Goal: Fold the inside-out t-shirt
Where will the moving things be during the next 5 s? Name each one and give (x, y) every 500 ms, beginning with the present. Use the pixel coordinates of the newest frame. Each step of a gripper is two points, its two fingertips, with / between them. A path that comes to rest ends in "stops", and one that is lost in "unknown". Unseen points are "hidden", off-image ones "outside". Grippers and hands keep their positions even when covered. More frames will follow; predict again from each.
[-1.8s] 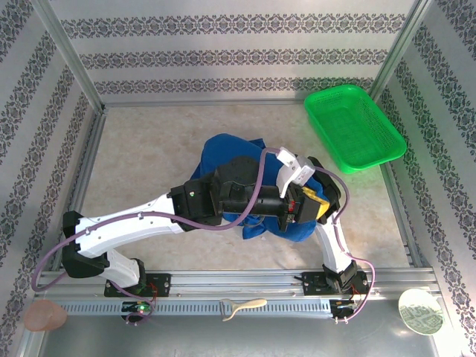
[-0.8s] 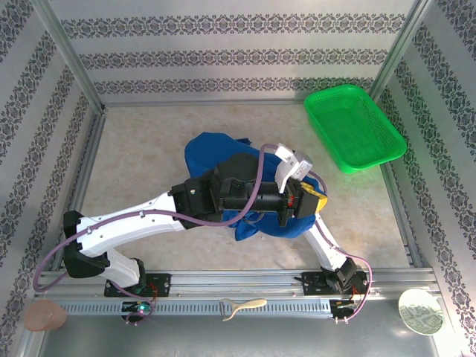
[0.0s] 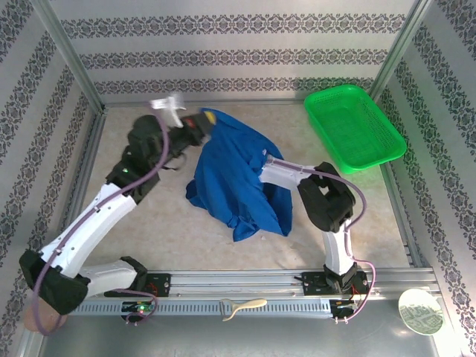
blue t-shirt: (239, 178) (225, 189) (232, 172) (239, 155) (250, 163) (260, 169) (259, 169) (237, 162) (210, 160) (213, 156) (219, 142)
robot's left gripper: (214, 115)/(214, 115) (170, 145)/(170, 145) (173, 151)/(183, 142) (212, 146)/(226, 143) (188, 149)/(206, 145) (213, 159)/(231, 165) (219, 157)/(232, 161) (218, 105)/(218, 105) (221, 109)/(221, 109) (223, 118)/(223, 118) (192, 56)/(192, 56)
robot's right gripper: (217, 186)/(217, 186) (225, 181)/(226, 181) (240, 131)/(240, 131) (240, 110)/(240, 110) (256, 108)/(256, 108) (256, 115)/(256, 115) (255, 116)/(255, 116) (274, 120)/(276, 121) (255, 142)/(275, 140) (230, 128)/(248, 124) (260, 68)/(261, 68)

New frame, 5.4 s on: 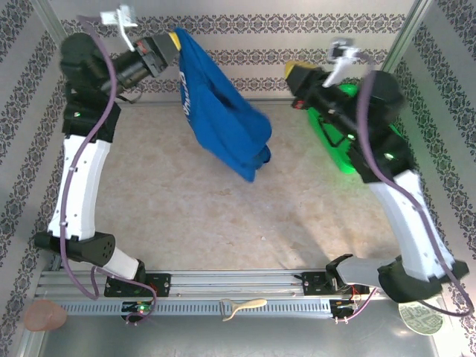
blue t-shirt: (222, 114) (214, 150) (225, 149) (230, 157) (233, 174) (235, 171) (241, 169) (249, 178) (257, 187) (254, 188) (240, 184)
robot's left gripper: (181, 36)/(181, 36) (210, 88)/(210, 88) (212, 84)/(212, 84) (215, 87)/(215, 87) (234, 109)/(234, 109) (238, 112)/(238, 112) (231, 81)/(238, 77) (218, 155)/(230, 152) (246, 181)/(258, 184) (252, 169)/(252, 169) (226, 153)/(226, 153)
robot's right gripper: (287, 64)/(287, 64) (217, 149)/(237, 144) (202, 125)/(216, 122) (239, 125)/(256, 123) (242, 158)/(258, 152) (245, 143)/(251, 142) (263, 134)/(263, 134) (266, 150)/(267, 150) (268, 152)/(268, 152) (274, 160)/(276, 160) (277, 178)/(286, 180)

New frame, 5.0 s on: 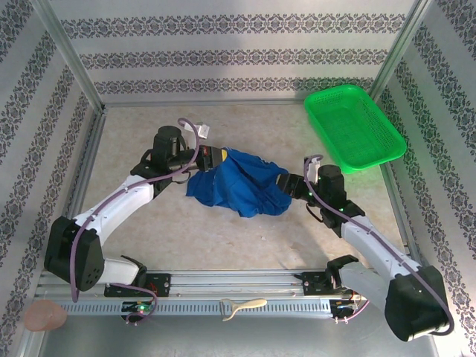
blue t-shirt: (240, 184) (236, 185) (235, 184) (234, 183) (236, 182) (242, 181) (245, 176) (243, 164) (237, 167) (237, 177) (235, 176)
robot's left gripper: (226, 153)/(226, 153) (229, 155)/(229, 155) (225, 156)/(225, 156) (200, 139)/(204, 138) (215, 167)/(225, 170) (222, 175)/(235, 178) (231, 162)/(231, 162) (225, 127)/(225, 127) (227, 135)/(227, 135) (233, 149)/(233, 149) (234, 145)/(234, 145)
robot's right gripper: (277, 178)/(285, 179) (244, 170)/(266, 162) (249, 162)/(252, 161) (255, 155)/(255, 155) (253, 153)/(253, 153) (255, 150)/(256, 150) (260, 147)/(260, 147) (270, 152)/(281, 158) (245, 156)/(267, 156) (247, 148)/(266, 148) (231, 161)/(244, 160)

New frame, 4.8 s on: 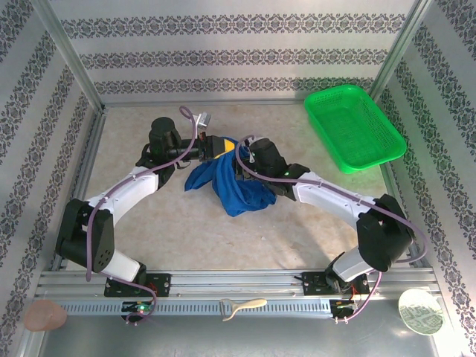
blue t-shirt: (236, 178) (234, 173) (232, 172) (232, 172) (232, 172) (236, 175) (239, 167) (236, 169) (237, 171) (235, 169) (238, 173)
robot's left gripper: (233, 146)/(233, 146) (214, 137)/(214, 137) (205, 146)/(211, 143) (199, 139)/(207, 136) (206, 145)/(216, 143) (234, 154)/(236, 154) (230, 129)/(230, 129) (227, 133)/(227, 133) (234, 138)/(234, 138) (223, 133)/(223, 133) (214, 136)/(218, 134)
robot's right gripper: (233, 165)/(253, 162) (242, 150)/(243, 150) (239, 143)/(239, 143) (242, 141)/(242, 141) (242, 141)/(242, 141) (244, 141)/(244, 141) (260, 152)/(264, 156) (246, 155)/(259, 156) (238, 137)/(248, 137) (244, 134)/(245, 134) (248, 130)/(248, 130)

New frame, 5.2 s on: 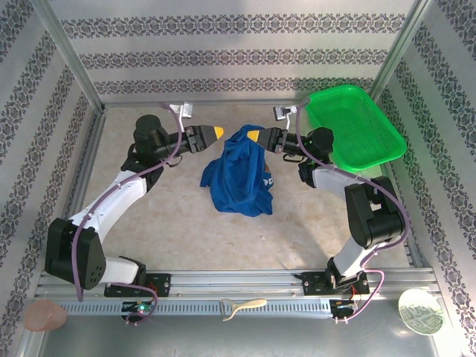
robot's left gripper: (218, 131)/(222, 131) (236, 138)/(241, 139) (242, 136)/(242, 136) (241, 106)/(241, 106) (239, 110)/(239, 110) (239, 113)/(239, 113) (225, 103)/(227, 97) (220, 122)/(225, 120) (235, 141)/(241, 137) (245, 149)/(250, 144) (239, 130)/(239, 130)
robot's right gripper: (249, 134)/(249, 134) (249, 134)/(249, 134) (252, 134)/(250, 135) (264, 142)/(266, 147) (253, 141)/(267, 140) (248, 141)/(250, 141) (251, 131)/(251, 130) (252, 138)/(253, 138) (253, 147)/(253, 147) (252, 146)/(252, 146) (261, 171)/(261, 171)

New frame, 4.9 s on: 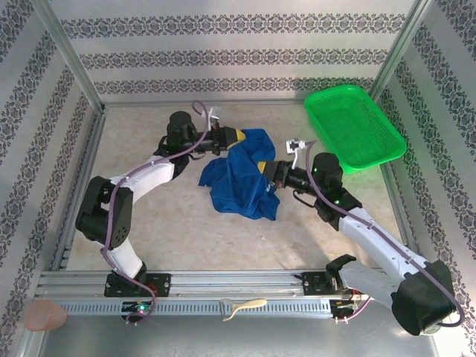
robot's left gripper: (244, 137)/(244, 137) (234, 126)/(234, 126) (231, 137)/(231, 137) (233, 137)/(233, 137) (230, 134)/(234, 130) (219, 144)/(226, 141) (232, 152)/(246, 157) (239, 158)/(247, 161) (236, 140)/(236, 140) (247, 132)/(247, 132) (245, 134)/(245, 134)
robot's right gripper: (259, 164)/(259, 164) (262, 176)/(275, 179) (242, 156)/(256, 151) (242, 147)/(246, 145) (261, 129)/(261, 129) (263, 120)/(263, 120) (261, 124)/(262, 124) (261, 125)/(262, 125) (272, 138)/(273, 138) (253, 147)/(261, 149) (257, 135)/(266, 134)

